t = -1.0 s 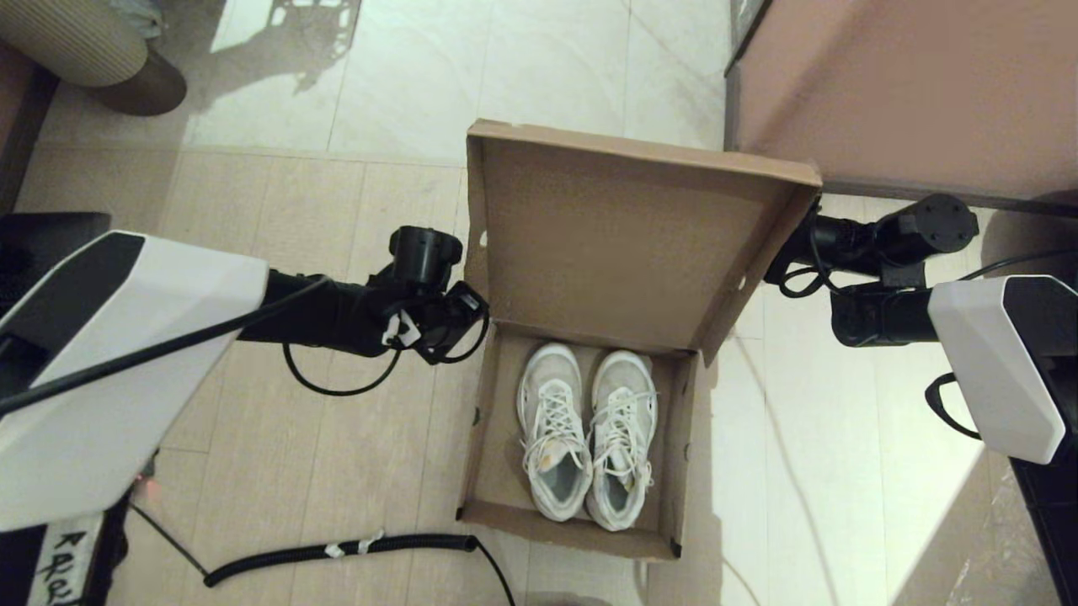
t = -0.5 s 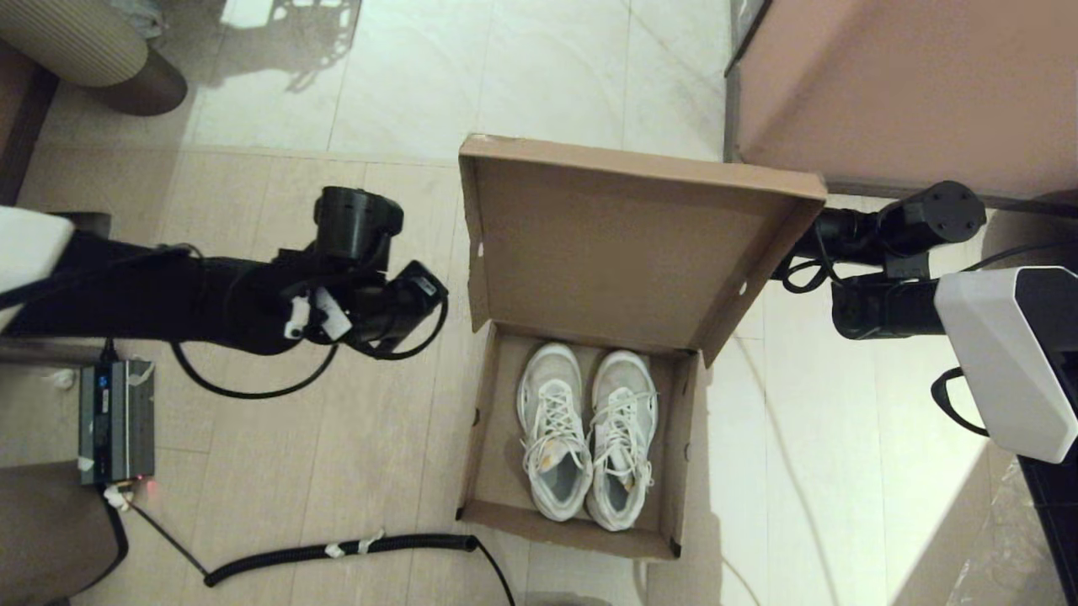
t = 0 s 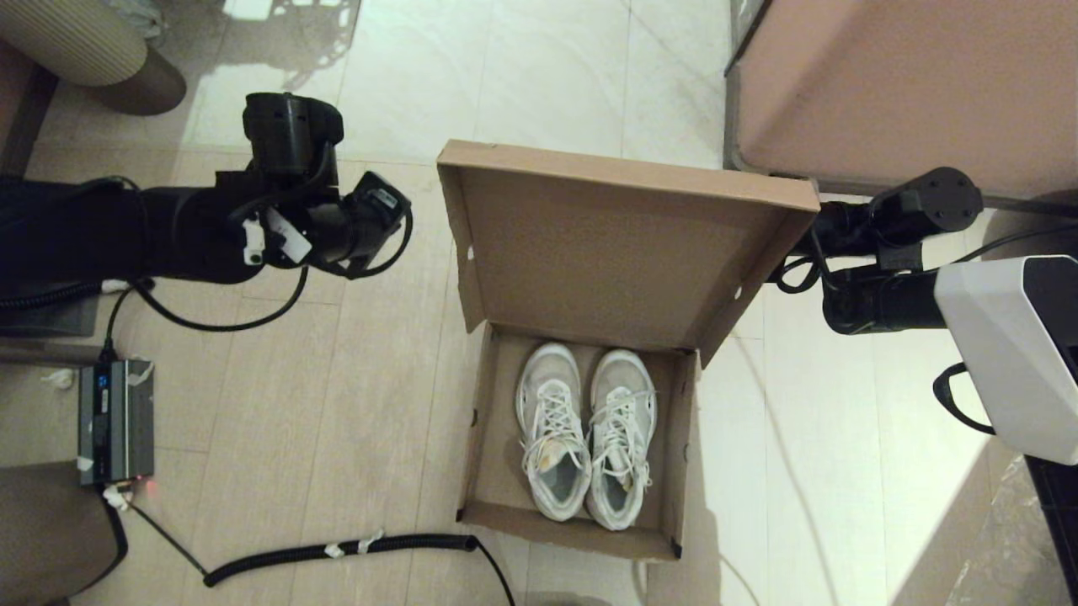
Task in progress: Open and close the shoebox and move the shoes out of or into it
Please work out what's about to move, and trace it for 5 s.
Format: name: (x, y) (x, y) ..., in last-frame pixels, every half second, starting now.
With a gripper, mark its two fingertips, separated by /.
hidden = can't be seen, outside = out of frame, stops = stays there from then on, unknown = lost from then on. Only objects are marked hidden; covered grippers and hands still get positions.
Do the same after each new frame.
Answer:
brown cardboard shoebox: (610, 337) (606, 347) (603, 375) (594, 401) (584, 426) (578, 443) stops
robot's left gripper: (395, 232)/(397, 230) (418, 203)/(419, 201) (417, 193)/(417, 191) (440, 198)/(440, 196) (450, 216)/(451, 214) (422, 303)/(423, 301) (302, 389)/(304, 387) (242, 403)/(244, 400) (235, 415)/(237, 413) (224, 422)/(226, 419) (217, 427)/(219, 424)
robot's right gripper: (700, 218)/(699, 221) (705, 227)/(704, 230) (714, 233)/(714, 237) (710, 267)/(710, 271) (720, 257)/(719, 262) (830, 217)/(828, 220) (963, 300)/(961, 302) (964, 405)/(963, 407) (925, 395)/(926, 396) (883, 289)/(884, 290) (889, 277)/(890, 279)

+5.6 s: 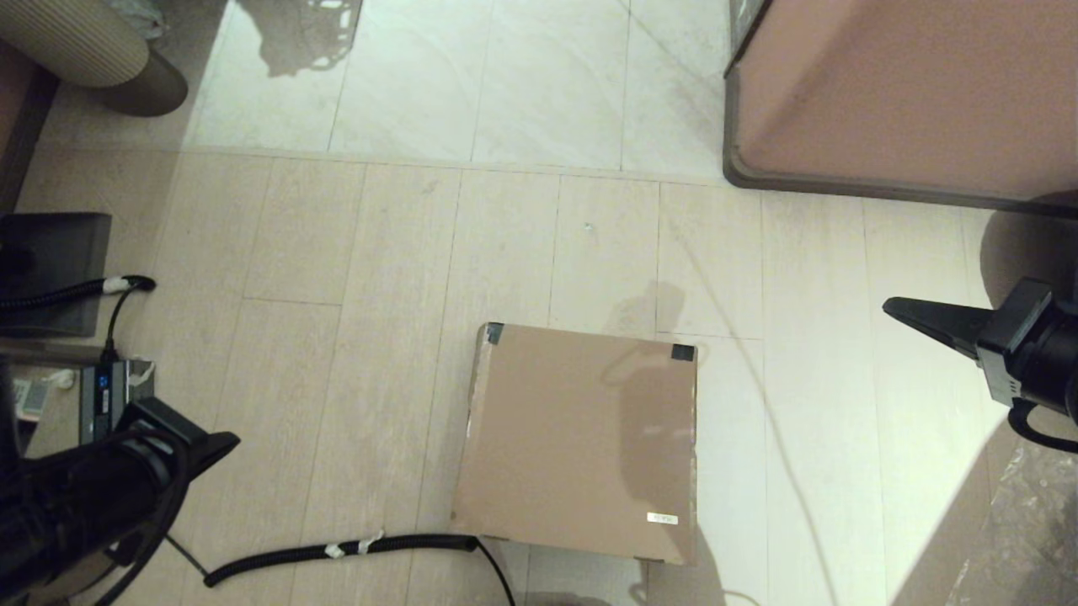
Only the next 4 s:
robot's left gripper: (221, 444)/(223, 441) (201, 486)/(205, 484) (128, 563)/(132, 563) outside outside outside outside stops
robot's right gripper: (888, 300)/(889, 302) (894, 392)/(896, 393) (971, 494)/(974, 494) outside outside outside outside outside outside

